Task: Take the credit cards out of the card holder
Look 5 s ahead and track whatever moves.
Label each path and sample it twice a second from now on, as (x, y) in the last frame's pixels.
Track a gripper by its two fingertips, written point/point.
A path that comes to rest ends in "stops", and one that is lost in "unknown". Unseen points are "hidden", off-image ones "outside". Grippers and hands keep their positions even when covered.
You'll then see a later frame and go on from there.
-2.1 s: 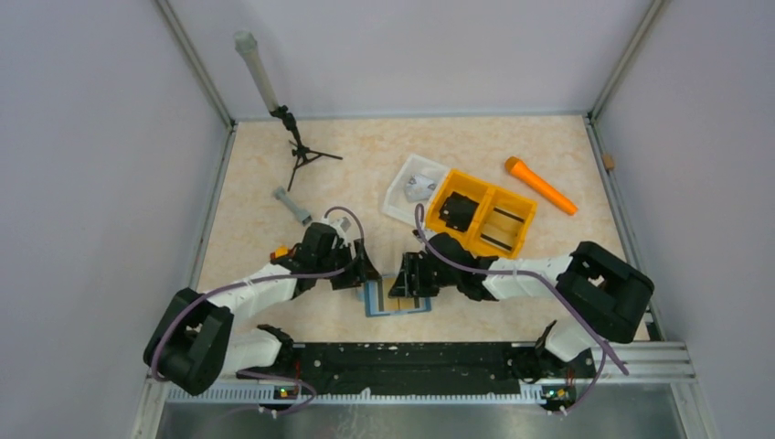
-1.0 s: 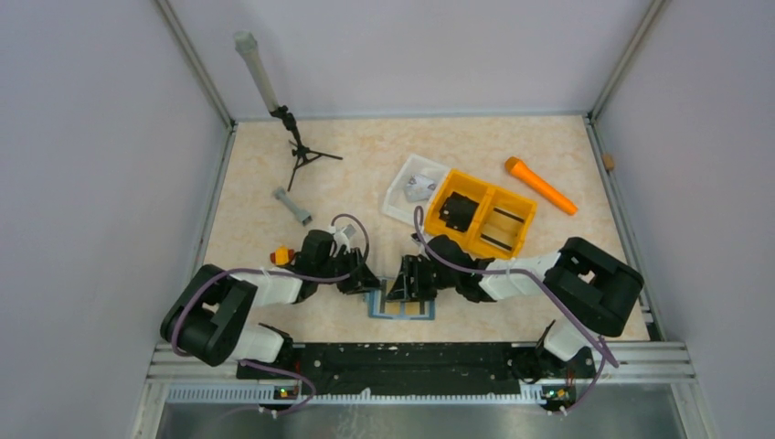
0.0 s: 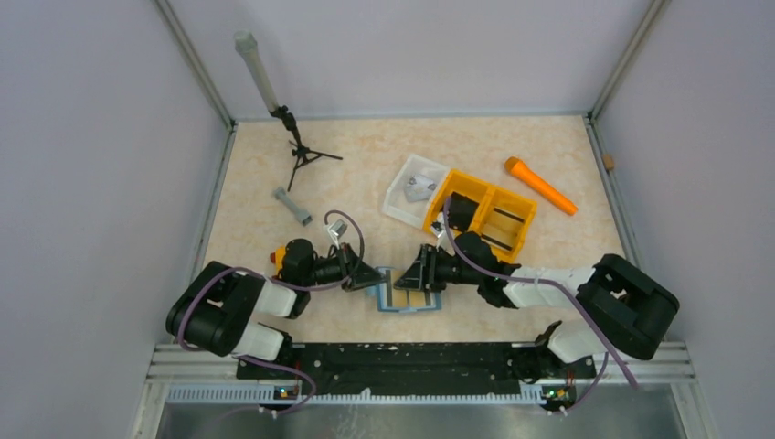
blue card holder: (408, 289) (409, 279) (410, 272) (411, 269) (411, 267) (408, 268) (404, 270) (400, 276) stops
gold credit card: (397, 289) (397, 280) (396, 272) (397, 269) (400, 267) (414, 259) (441, 230) (485, 225) hidden hidden hidden
gold credit card: (420, 289) (423, 278) (423, 271) (424, 267) (424, 266) (422, 266) (416, 268) (412, 274) stops
robot's left gripper: (387, 277)/(387, 277) (386, 269)/(386, 269) (385, 262)/(385, 262) (385, 258)/(385, 258) (384, 257)/(384, 257) (383, 257)/(383, 257) (380, 260)/(380, 260) (379, 264)/(379, 264) stops
robot's right gripper: (395, 284)/(402, 285) (402, 279)/(406, 279) (403, 274)/(404, 274) (404, 270)/(405, 270) (408, 267)/(408, 267) (423, 261)/(423, 261) (446, 232)/(446, 232) (495, 209)/(495, 209) (506, 209)/(506, 209) (510, 208)/(510, 208) (503, 216)/(511, 204)

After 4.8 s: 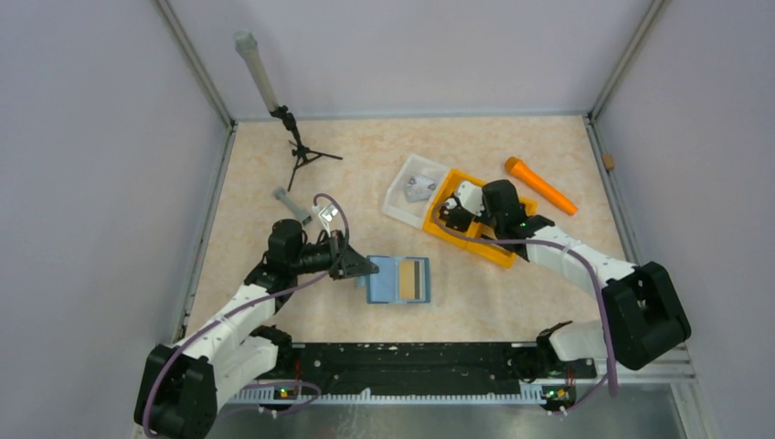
blue card holder: (397, 280) (397, 280) (402, 266) (406, 256) (408, 255) (409, 253) (410, 252) (407, 253) stops
gold credit card: (411, 280) (411, 280) (416, 264) (420, 254) (421, 252) (422, 252) (423, 252) (420, 253) (416, 253) stops
robot's left gripper: (378, 268)/(378, 268) (377, 268)/(377, 268) (380, 252)/(380, 252) (381, 246)/(381, 246) (382, 244)/(382, 244) (374, 245)/(380, 243) (361, 245)/(371, 244) (398, 257)/(402, 257) (404, 256)/(407, 256) stops
robot's right gripper: (505, 212)/(510, 204) (492, 204)/(506, 192) (437, 235)/(458, 229) (431, 250)/(436, 248) (430, 253)/(431, 252) (430, 253)/(430, 253) (433, 254)/(433, 254) (428, 254)/(428, 255) (424, 255)/(424, 255) stops

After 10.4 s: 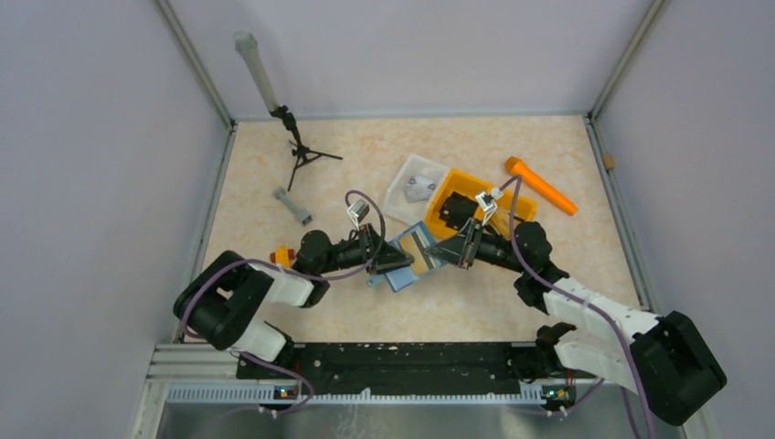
blue card holder: (412, 257) (406, 263) (406, 263) (405, 266) (405, 267) (407, 269) (412, 266) (415, 261) (418, 262) (434, 244) (476, 188)
dark grey credit card: hidden hidden hidden hidden hidden hidden (423, 257) (424, 253) (427, 252) (443, 237) (481, 186)
robot's left gripper: (414, 259)/(414, 258) (410, 264)/(410, 264) (410, 264)/(410, 264) (409, 270)/(409, 270) (408, 273)/(408, 273) (408, 274)/(408, 274) (406, 277)/(406, 277) (408, 272)/(409, 274) (411, 270)/(411, 270) (405, 274)/(405, 274) (420, 260)/(420, 260)
robot's right gripper: (424, 250)/(424, 250) (420, 248)/(421, 248) (416, 261)/(417, 262) (417, 260)/(418, 261) (418, 257)/(418, 258) (421, 258)/(421, 258) (426, 255)/(426, 255) (426, 253)/(426, 253) (427, 254)/(427, 254) (443, 248)/(443, 248) (485, 179)/(486, 180)

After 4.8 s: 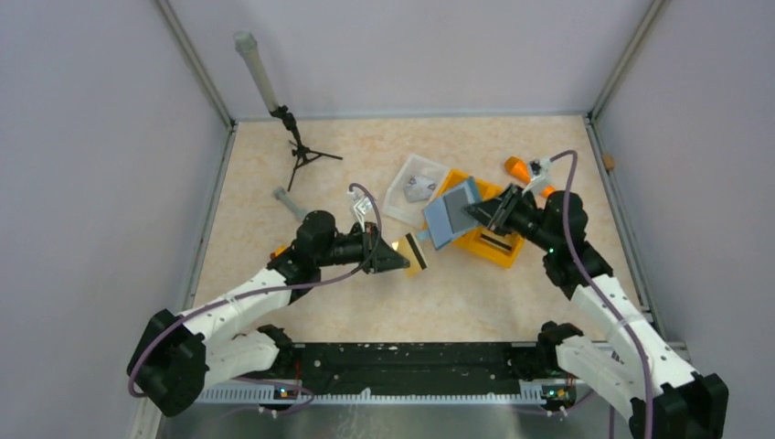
blue card holder: (453, 213) (520, 147) (559, 137) (570, 136) (576, 137) (578, 138) (510, 178) (446, 220) (423, 253) (423, 261) (420, 281)
gold credit card: (411, 253) (456, 251) (495, 221) (506, 215) (506, 222) (504, 224) hidden hidden (504, 224) stops
dark grey credit card: (460, 210) (524, 147) (566, 138) (576, 138) (582, 139) (584, 141) (517, 178) (454, 217) (432, 248) (433, 256) (432, 277)
robot's left gripper: (409, 263)/(409, 263) (458, 261)/(458, 261) (501, 224)/(501, 224) (513, 218)/(513, 218) (512, 224)/(514, 221) (498, 227)/(512, 216) (426, 219)/(448, 212) (377, 234)/(393, 236) (374, 248)/(388, 250) (391, 261)/(396, 262) (392, 275)/(392, 275)
robot's right gripper: (465, 206)/(466, 206) (531, 146)/(532, 146) (573, 138)/(573, 139) (582, 139)/(582, 140) (588, 140)/(588, 141) (589, 141)/(589, 142) (537, 156)/(538, 157) (461, 213)/(461, 213) (437, 246)/(437, 247) (433, 247)/(434, 247) (443, 262)/(458, 266)

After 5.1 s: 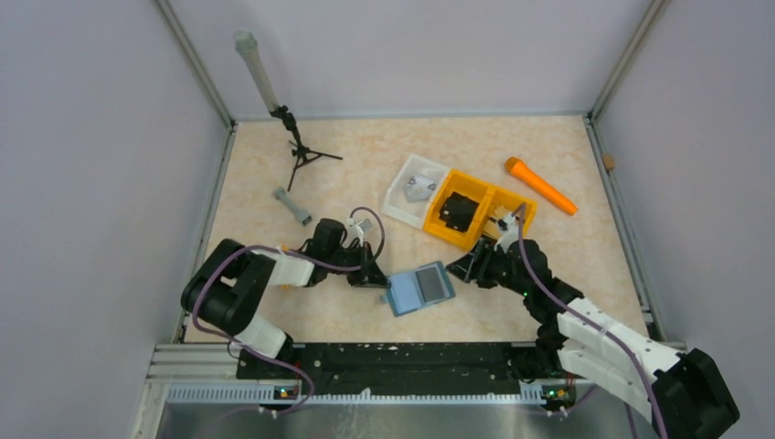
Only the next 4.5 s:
dark grey credit card: (431, 285) (429, 287) (428, 288) (427, 288) (427, 287) (424, 288) (416, 290) (407, 292) stops
robot's right gripper: (447, 267)/(459, 269) (436, 288)/(447, 289) (433, 294)/(443, 294) (434, 297)/(443, 298) (432, 300)/(440, 301) (425, 299)/(431, 300) (410, 303)/(418, 302) (409, 301)/(419, 300) (408, 300)/(421, 298) (404, 301)/(415, 301)

